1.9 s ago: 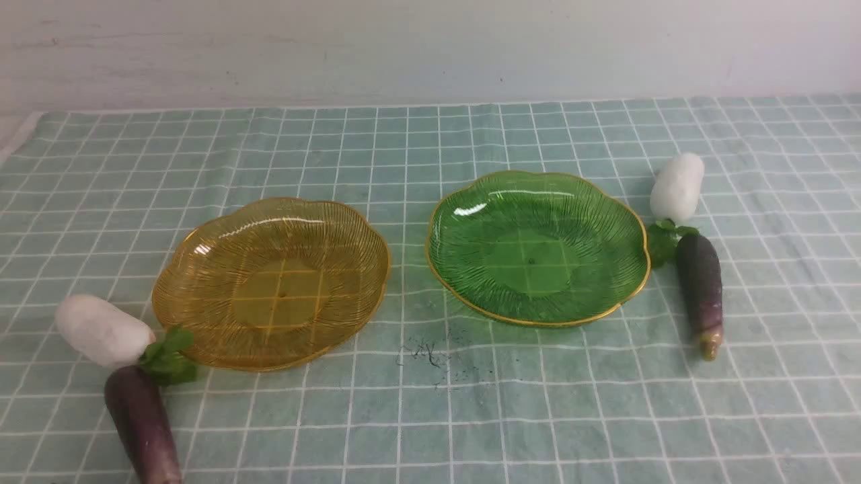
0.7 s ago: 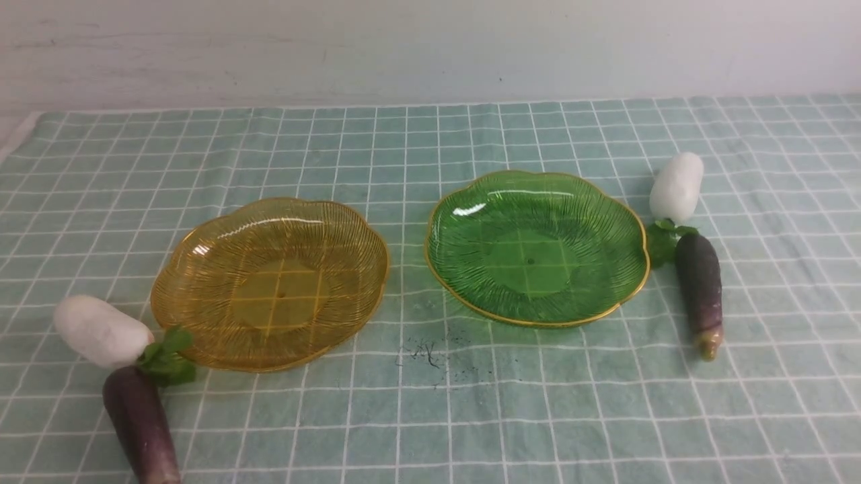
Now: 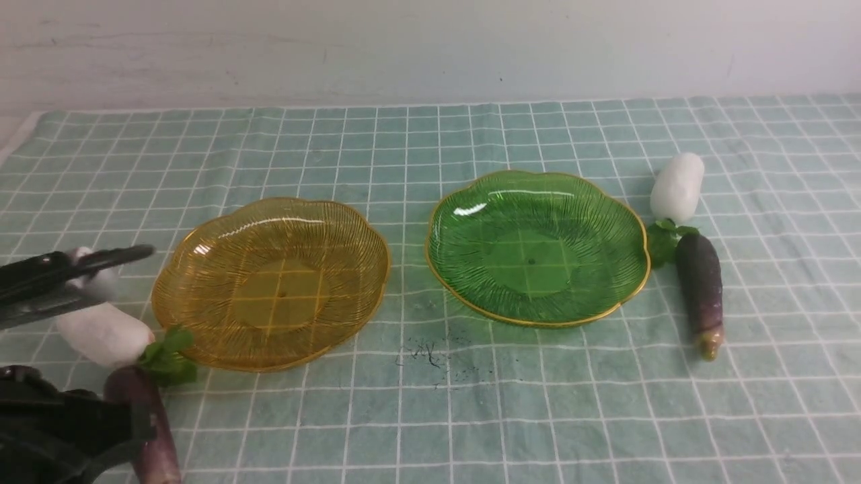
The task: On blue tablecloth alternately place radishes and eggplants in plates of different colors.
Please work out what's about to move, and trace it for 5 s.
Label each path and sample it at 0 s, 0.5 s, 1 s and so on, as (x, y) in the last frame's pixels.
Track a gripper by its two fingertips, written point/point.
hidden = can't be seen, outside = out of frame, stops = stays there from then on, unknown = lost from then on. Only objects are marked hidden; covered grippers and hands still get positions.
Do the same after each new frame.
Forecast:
purple eggplant with green stem: (143, 428) (143, 428) (143, 428) (142, 404) (141, 345) (139, 286) (186, 264) (270, 282) (267, 286) stops
dark eggplant with brownish stem: (701, 290) (701, 290) (701, 290) (701, 290) (701, 290) (701, 290) (701, 290) (701, 292) (525, 251) (350, 211) (335, 268)
robot's left gripper: (132, 441)/(132, 441) (101, 448)/(101, 448) (105, 467)/(169, 450) (110, 462)/(181, 444) (135, 468)/(189, 455) (99, 404)/(138, 395) (218, 248)/(248, 246) (243, 277)/(283, 274) (201, 221)/(206, 221) (89, 266)/(89, 266) (89, 301)/(97, 298)
robot's right gripper: outside outside outside outside outside (859, 305)/outside (717, 280)/(767, 280) (687, 313)/(718, 313) (580, 213)/(607, 214) (344, 235)/(369, 234) (318, 258)/(366, 260)

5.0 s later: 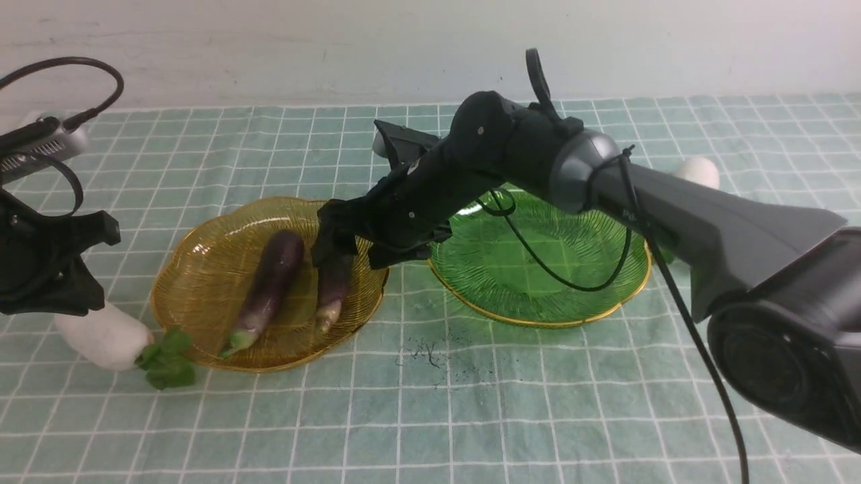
dark eggplant with brownish stem: (335, 268) (326, 271) (318, 275) (311, 278) stops
white radish with green leaves: (118, 337) (106, 341) (94, 345) (115, 341) (263, 305) (412, 269) (508, 248) (524, 250) (547, 248) stops
white radish with green leaves: (687, 203) (687, 203) (687, 203) (688, 203) (690, 203) (692, 203) (658, 202) (571, 198) (510, 218) (498, 244) (496, 249)
robot's left gripper: (89, 301)/(97, 298) (16, 344)/(75, 314) (60, 345)/(112, 310) (46, 341)/(92, 318) (282, 111)/(324, 105) (484, 202)/(522, 202) (478, 212)/(526, 215) (344, 72)/(344, 72) (231, 150)/(231, 150) (156, 163)/(156, 163) (50, 231)/(50, 231)
robot's right gripper: (318, 258)/(366, 260) (452, 125)/(489, 128) (466, 92)/(498, 95) (533, 82)/(563, 80) (721, 67)/(745, 70) (670, 179)/(723, 192) (681, 161)/(718, 170) (539, 128)/(579, 134) (489, 220)/(528, 225) (497, 165)/(546, 167) outside

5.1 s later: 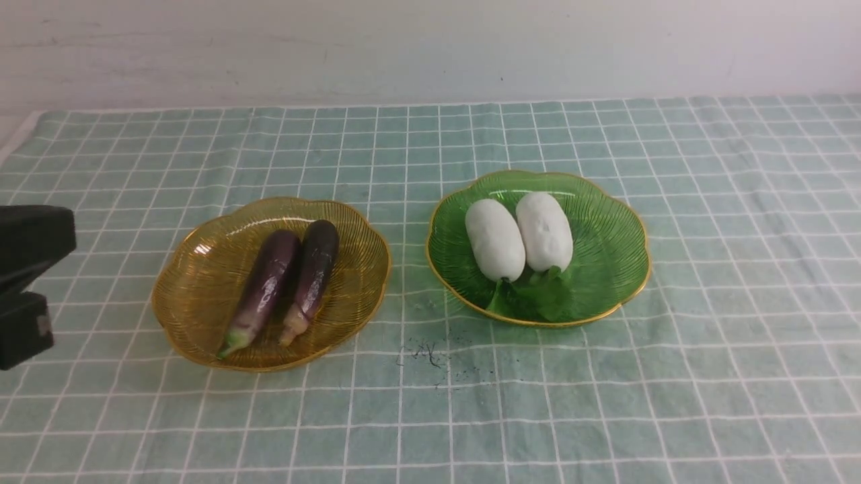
robot's left gripper: (70, 229)/(70, 229) (109, 223)/(109, 223) (9, 314)/(9, 314) (4, 320)/(4, 320) (71, 481)/(71, 481) outside stops

